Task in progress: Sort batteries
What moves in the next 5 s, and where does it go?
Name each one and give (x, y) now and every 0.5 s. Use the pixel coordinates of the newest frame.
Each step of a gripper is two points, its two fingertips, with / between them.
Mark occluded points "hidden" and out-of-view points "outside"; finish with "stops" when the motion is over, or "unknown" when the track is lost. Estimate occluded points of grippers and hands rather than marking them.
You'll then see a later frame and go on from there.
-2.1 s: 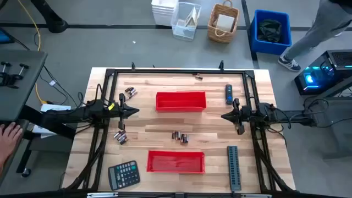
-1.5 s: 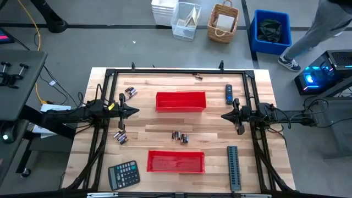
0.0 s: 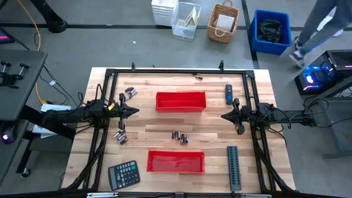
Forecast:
slim battery: (129, 97) hidden hidden hidden hidden (129, 97) hidden hidden hidden hidden (170, 102)
robot's left gripper: (139, 110)/(139, 110) (138, 110)/(138, 110) (138, 87)/(138, 87) (143, 85)/(144, 87) (126, 95)/(132, 98) (123, 96)/(129, 101) (125, 97)/(129, 102) (127, 103)/(127, 104) (139, 106)/(140, 107) (168, 96)/(169, 97) (156, 92)/(160, 100)
robot's right gripper: (221, 117)/(221, 117) (221, 117)/(221, 117) (221, 117)/(221, 117) (221, 112)/(221, 112) (236, 86)/(236, 86) (217, 88)/(217, 88) (203, 89)/(203, 89) (204, 88)/(204, 88) (205, 85)/(205, 85) (208, 77)/(208, 77) (208, 77)/(208, 77)

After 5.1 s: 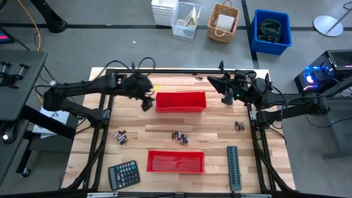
black and silver battery: (122, 138) (122, 138) (119, 136) (116, 135) (113, 133) (113, 134) (113, 135) (114, 140) hidden hidden hidden
black and copper battery: (123, 141) (123, 141) (124, 143) (126, 144) (127, 146) (129, 148) (130, 150) (129, 148) stops
purple and silver battery: (120, 135) (120, 135) (117, 134) (114, 132) stops
robot's left gripper: (149, 92)/(153, 99) (116, 126)/(122, 131) (113, 130)/(118, 136) (119, 134)/(123, 138) (116, 133)/(120, 138) (116, 130)/(121, 135) (114, 132)/(119, 136) (115, 140)/(117, 142) (133, 137)/(134, 137) (166, 98)/(166, 99) (174, 92)/(176, 95)
robot's right gripper: (207, 77)/(207, 77) (206, 79)/(206, 79) (206, 78)/(206, 78) (204, 81)/(204, 81) (203, 83)/(203, 83) (203, 83)/(203, 83) (203, 84)/(203, 84) (203, 84)/(203, 84) (203, 84)/(203, 84) (205, 79)/(205, 79) (207, 76)/(207, 76)

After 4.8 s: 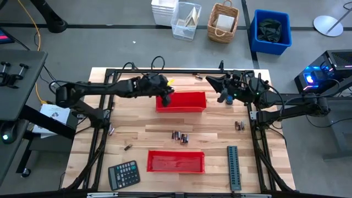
robot's left gripper: (173, 89)/(174, 91) (168, 88)/(171, 93) (134, 116)/(139, 122) (116, 127)/(122, 133) (115, 130)/(119, 136) (114, 130)/(120, 136) (115, 128)/(122, 133) (108, 135)/(114, 141) (111, 133)/(115, 138) (123, 118)/(125, 125) (126, 98)/(127, 104)
robot's right gripper: (206, 77)/(206, 77) (207, 75)/(207, 75) (207, 75)/(207, 75) (207, 74)/(207, 74) (200, 78)/(200, 78) stops

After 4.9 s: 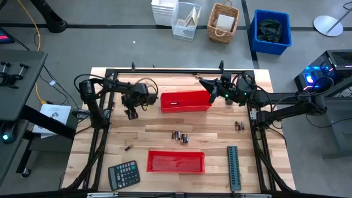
black and copper battery: hidden (129, 95) (122, 102) (115, 105) hidden (113, 105) (114, 105) (115, 105) stops
robot's left gripper: (123, 103)/(125, 110) (131, 89)/(133, 94) (123, 95)/(126, 101) (116, 104)/(118, 109) (116, 102)/(115, 108) (118, 102)/(117, 107) (121, 97)/(123, 102) (132, 86)/(136, 89) (133, 88)/(136, 91) (133, 90)/(136, 94) (135, 95)/(136, 96)

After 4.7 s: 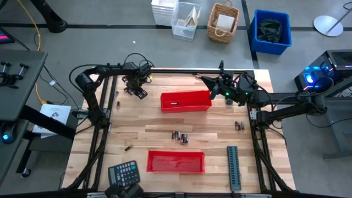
purple and silver battery: (130, 91) hidden hidden hidden hidden hidden (152, 98) (154, 100) (165, 98) hidden (168, 104)
robot's left gripper: (133, 92)/(136, 95) (136, 94)/(136, 94) (142, 84)/(143, 85) (165, 84)/(165, 85) (171, 91)/(171, 91) (156, 90)/(156, 91) (149, 95)/(149, 96) (153, 97)/(153, 97) (167, 98)/(167, 99) (171, 93)/(172, 94) (167, 89)/(169, 95)
robot's right gripper: (201, 77)/(201, 77) (201, 76)/(201, 76) (203, 74)/(203, 74) (208, 75)/(208, 75) (209, 83)/(209, 83) (208, 84)/(208, 84) (209, 96)/(209, 96) (214, 99)/(214, 99) (216, 99)/(216, 99) (212, 92)/(212, 92) (214, 89)/(214, 89)

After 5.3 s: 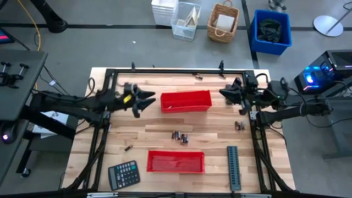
dark metallic battery: hidden (130, 91) (130, 91) (130, 91) (130, 91) (130, 91) hidden hidden hidden hidden (180, 103)
robot's left gripper: (155, 93)/(155, 99) (145, 96)/(148, 100) (133, 84)/(137, 87) (129, 88)/(133, 92) (131, 89)/(135, 93) (131, 91)/(134, 95) (134, 94)/(135, 95) (150, 85)/(150, 85) (171, 90)/(171, 91) (181, 94)/(182, 95) (162, 91)/(166, 97)
robot's right gripper: (220, 91)/(220, 91) (223, 93)/(223, 93) (205, 91)/(205, 91) (205, 89)/(205, 89) (205, 89)/(205, 89) (205, 89)/(205, 89) (205, 90)/(205, 90) (215, 88)/(215, 88) (223, 86)/(223, 86) stops

